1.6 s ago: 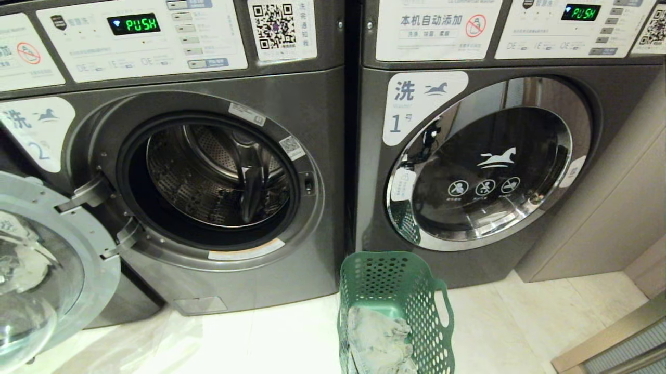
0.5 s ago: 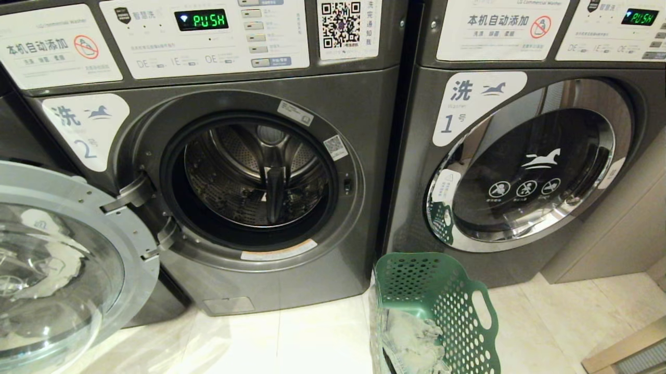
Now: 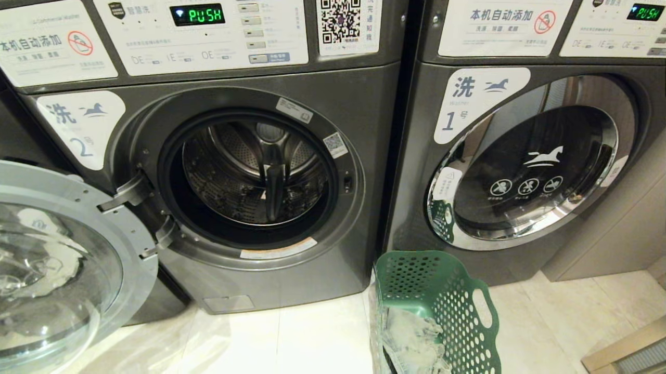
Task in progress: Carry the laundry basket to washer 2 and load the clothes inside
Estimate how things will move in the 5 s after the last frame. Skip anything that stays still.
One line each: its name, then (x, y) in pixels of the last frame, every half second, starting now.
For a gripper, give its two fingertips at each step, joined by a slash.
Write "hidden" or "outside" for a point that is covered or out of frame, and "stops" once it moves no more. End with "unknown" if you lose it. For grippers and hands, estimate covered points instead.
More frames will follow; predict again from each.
green perforated laundry basket: (434, 318) (439, 310) (445, 302) (447, 299) (449, 297) (450, 296) (450, 296) (450, 296) (450, 296) (450, 296) (457, 297)
faded gray denim garment: (414, 343) (416, 333) (417, 322) (418, 318) (419, 314) (419, 313) (419, 313) (419, 313) (419, 313) (419, 313) (428, 316)
robot's right gripper: outside outside outside outside outside (661, 336)/(663, 335) (531, 358)/(549, 352) (464, 331)/(496, 326) (454, 322)/(492, 318) (457, 303)/(494, 303) (452, 300)/(484, 300)

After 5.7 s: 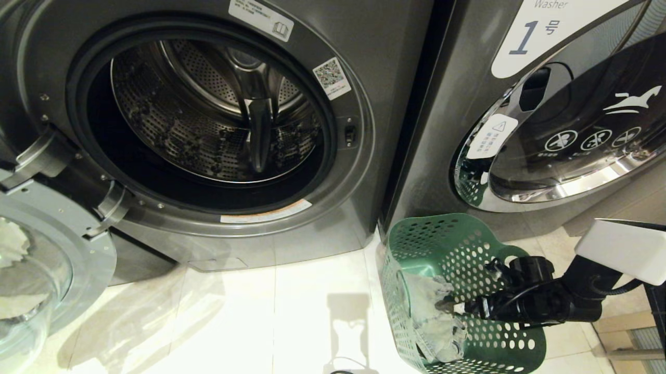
faded gray denim garment: (433, 317) (437, 317) (441, 316) (441, 316) (440, 316) (442, 316) (442, 316) (442, 316) (442, 318) (445, 319) (448, 316)
robot's right gripper: (456, 308)/(487, 311) (454, 309)/(483, 312) (450, 314)/(476, 317) (445, 318)/(470, 321) (441, 324)/(465, 326) (440, 336)/(464, 337) (440, 335)/(464, 337) (444, 338)/(465, 339) (456, 344)/(457, 344) (460, 351)/(461, 351) (474, 340)/(475, 340)

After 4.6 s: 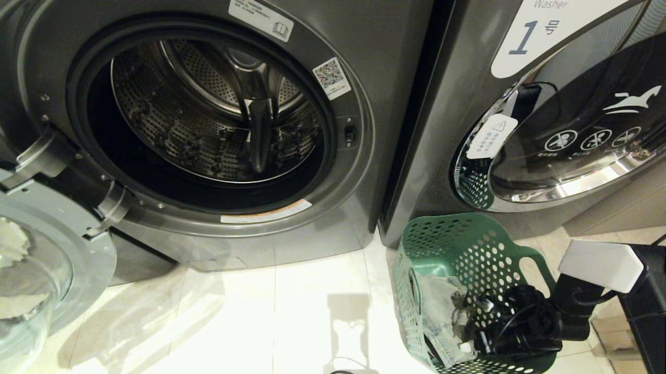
faded gray denim garment: (445, 319) (449, 316) (453, 312) (461, 310) (469, 308) (490, 281) (508, 262) (521, 266) (533, 272) (532, 270) (536, 276)
robot's right gripper: (463, 350)/(464, 350) (476, 335)/(476, 335) (481, 308)/(482, 308) (490, 303)/(491, 303) (510, 290)/(512, 290) (548, 254)/(550, 254) (579, 223)/(581, 222) (598, 217)/(600, 216) (613, 228)/(616, 227) stops

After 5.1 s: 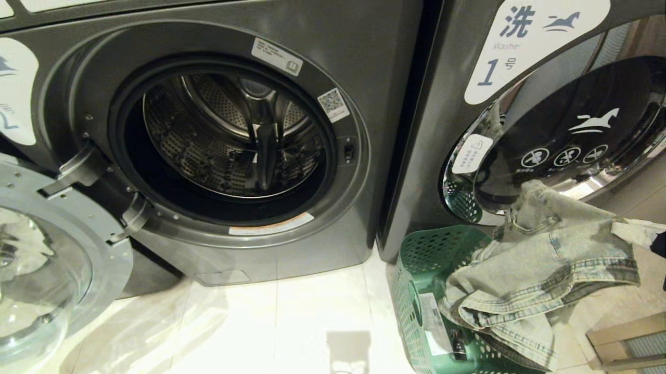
green perforated laundry basket: (470, 308) (463, 316) (458, 321) (455, 326) (466, 328) (495, 329) (529, 330) (570, 333) (599, 336) stops
faded gray denim garment: (537, 277) (541, 287) (545, 294) (550, 300) (556, 299) (548, 303) (556, 302) (552, 303) (548, 302) (557, 303) (546, 306)

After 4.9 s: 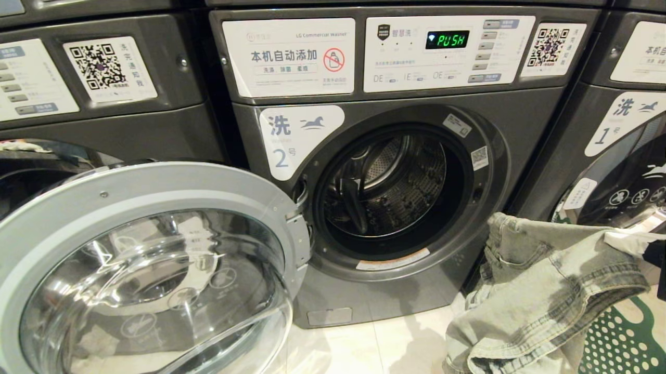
green perforated laundry basket: (603, 336) (603, 336) (633, 342) hidden hidden hidden hidden hidden hidden hidden hidden
faded gray denim garment: (545, 306) (550, 305) (561, 308) (535, 299) (562, 312) (537, 292) (540, 284) (524, 276) (511, 274) (506, 277) (502, 277)
robot's right gripper: (608, 232)/(610, 232) (607, 231)/(609, 230) (606, 234)/(608, 233) (608, 241)/(610, 240) (611, 248)/(613, 247) (606, 232)/(609, 232) (590, 215)/(593, 215) (578, 207)/(580, 207) (570, 206)/(573, 206) (553, 207)/(555, 207) (540, 207)/(542, 207)

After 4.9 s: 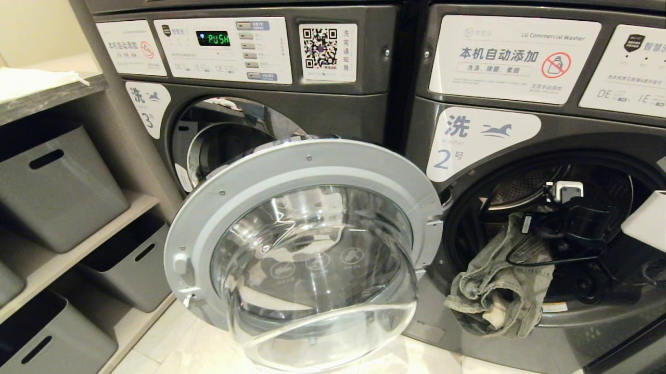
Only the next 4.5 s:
robot's right gripper: (542, 209)/(544, 209) (535, 194)/(536, 194) (525, 175)/(527, 175) (516, 208)/(517, 208) (528, 210)/(530, 210) (542, 234)/(544, 234) (568, 276)/(570, 276) (569, 310)/(571, 310) (543, 303)/(571, 306) (523, 303)/(565, 309)

